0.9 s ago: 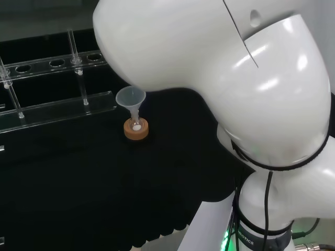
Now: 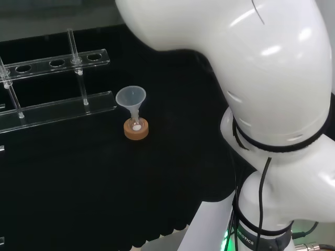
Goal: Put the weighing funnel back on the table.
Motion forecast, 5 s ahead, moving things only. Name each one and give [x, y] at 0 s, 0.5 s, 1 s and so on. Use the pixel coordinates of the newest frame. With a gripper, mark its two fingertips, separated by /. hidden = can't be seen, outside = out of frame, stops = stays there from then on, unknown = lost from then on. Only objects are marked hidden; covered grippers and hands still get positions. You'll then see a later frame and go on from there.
translucent weighing funnel: hidden [180, 40] [180, 49] [174, 60] [168, 70] [164, 79] [161, 84] [160, 86] [159, 89] stops
robot gripper: [183, 40]/[183, 30] [181, 46]/[181, 36] [180, 54]/[180, 44] [174, 65]/[174, 55] [168, 75]/[168, 65] [163, 84]/[163, 74] [161, 88]/[161, 78] [161, 91]/[161, 81] [159, 94]/[159, 85] [159, 96]/[159, 86] [158, 97]/[158, 86]

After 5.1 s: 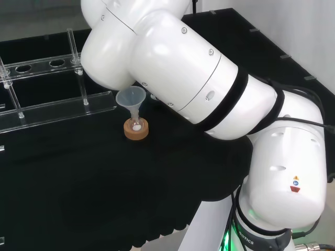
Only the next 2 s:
robot gripper: [158, 98]/[158, 86] [158, 98]/[158, 84] [159, 94]/[159, 78] [162, 86]/[162, 70] [167, 77]/[167, 61]

